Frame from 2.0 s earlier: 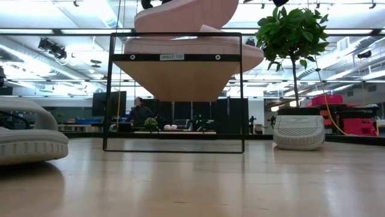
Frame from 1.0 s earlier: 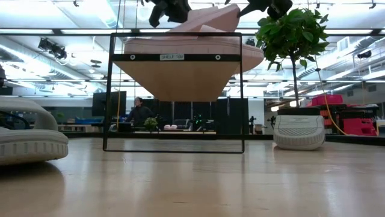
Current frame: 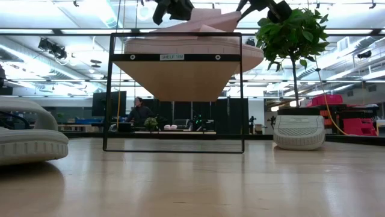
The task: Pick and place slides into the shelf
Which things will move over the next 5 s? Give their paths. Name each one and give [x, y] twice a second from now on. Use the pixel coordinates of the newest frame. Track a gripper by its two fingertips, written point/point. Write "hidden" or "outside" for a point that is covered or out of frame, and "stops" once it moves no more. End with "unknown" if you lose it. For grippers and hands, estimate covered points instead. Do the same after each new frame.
pink slide sandal: [194, 29] [203, 38] [203, 38] [200, 44] [199, 50] hidden hidden hidden hidden [202, 65] [202, 65]
robot's left gripper: [200, 20]/[199, 22] [192, 8]/[191, 11] outside outside stops
robot's right gripper: [233, 17]/[235, 19] [239, 23]/[241, 24] [236, 21]/[238, 22] [226, 29]/[228, 30] [233, 37]/[235, 38] [235, 51]/[237, 52] [243, 54]/[245, 54] [243, 52]/[246, 54] [242, 50]/[252, 56] [244, 51]/[254, 57] [244, 56]/[253, 60]

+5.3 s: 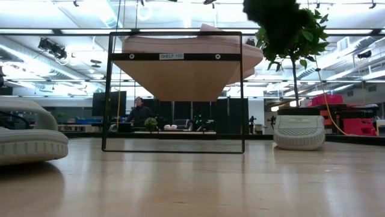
robot's left gripper: [176, 1]/[176, 1] [165, 16]/[165, 16] [141, 28]/[142, 27] [105, 47]/[106, 46] [59, 81]/[60, 73] [48, 72]/[47, 61] [24, 85]/[25, 71] outside outside outside outside
robot's right gripper: [275, 54]/[282, 55] [298, 30]/[306, 32] [329, 51]/[334, 52] [359, 49]/[363, 51] outside outside outside outside stops

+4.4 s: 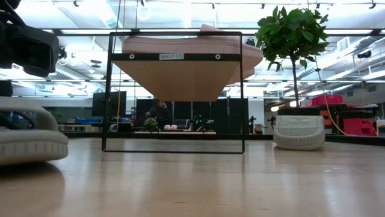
beige slide sandal: [23, 133] [22, 135] [5, 86] [22, 17] [89, 1] [159, 6] [196, 31] hidden hidden hidden hidden
robot's left gripper: outside outside outside outside outside outside [191, 23]/[191, 23] [190, 48]/[190, 48] [197, 59]/[197, 59] stops
robot's right gripper: outside outside outside outside outside outside/[384, 24] [384, 7]/[383, 22] [384, 1]/[381, 18] stops

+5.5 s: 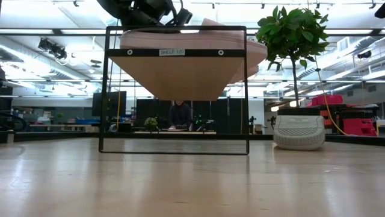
pink slide sandal: [203, 62] [203, 62] [203, 62] [204, 61] [205, 59] [205, 59] [205, 59] [205, 55] [204, 50] [202, 50] [200, 50]
pink slide sandal: [194, 44] [194, 44] [194, 44] [195, 42] [196, 40] [196, 41] [196, 40] [194, 35] [191, 28] [190, 28] [187, 28]
wooden shelf with black frame: [177, 83] [177, 83] [177, 83] [177, 82] [177, 81] [177, 81] [177, 81] [173, 78] [168, 75] stops
robot's left gripper: [197, 61]/[197, 61] [195, 63]/[196, 63] [196, 62]/[197, 61] [199, 57]/[199, 57] [199, 56]/[200, 55] [198, 58]/[201, 52] [207, 67]/[212, 56] [207, 57]/[211, 44] [207, 57]/[211, 41] [203, 63]/[209, 49] [202, 63]/[207, 51]

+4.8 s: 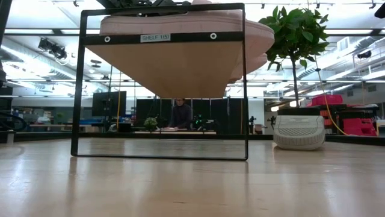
robot's left gripper: [202, 64]/[208, 51] [198, 64]/[204, 52] [199, 51]/[205, 38] [193, 52]/[198, 41] [190, 57]/[196, 47] [183, 42]/[189, 31] [154, 17]/[158, 6] outside outside [124, 2]/outside [127, 14]/[130, 13]
robot's right gripper: outside/[381, 15] outside/[381, 15] outside/[381, 15] outside/[381, 15] outside/[381, 15] outside/[381, 15] [341, 33]/[348, 39] [328, 68]/[334, 72] [320, 58]/[322, 61] [319, 75]/[326, 82] [315, 87]/[332, 98]

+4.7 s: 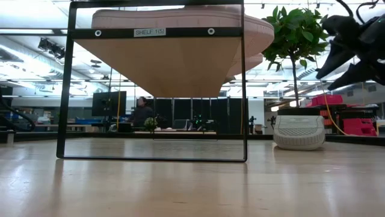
robot's left gripper: [124, 4]/[127, 2] [129, 20]/[132, 19] [133, 25]/[135, 24] [131, 19]/[132, 18] [129, 17]/[131, 15] [129, 17]/[130, 16] stops
robot's right gripper: [317, 79]/[328, 89] [314, 95]/[335, 104] [305, 108]/[328, 114] [301, 120]/[324, 123] [303, 123]/[326, 125] [312, 111]/[335, 114] [316, 111]/[337, 115] [307, 116]/[324, 127] [312, 120]/[329, 130] [312, 121]/[329, 131] [302, 121]/[317, 134]

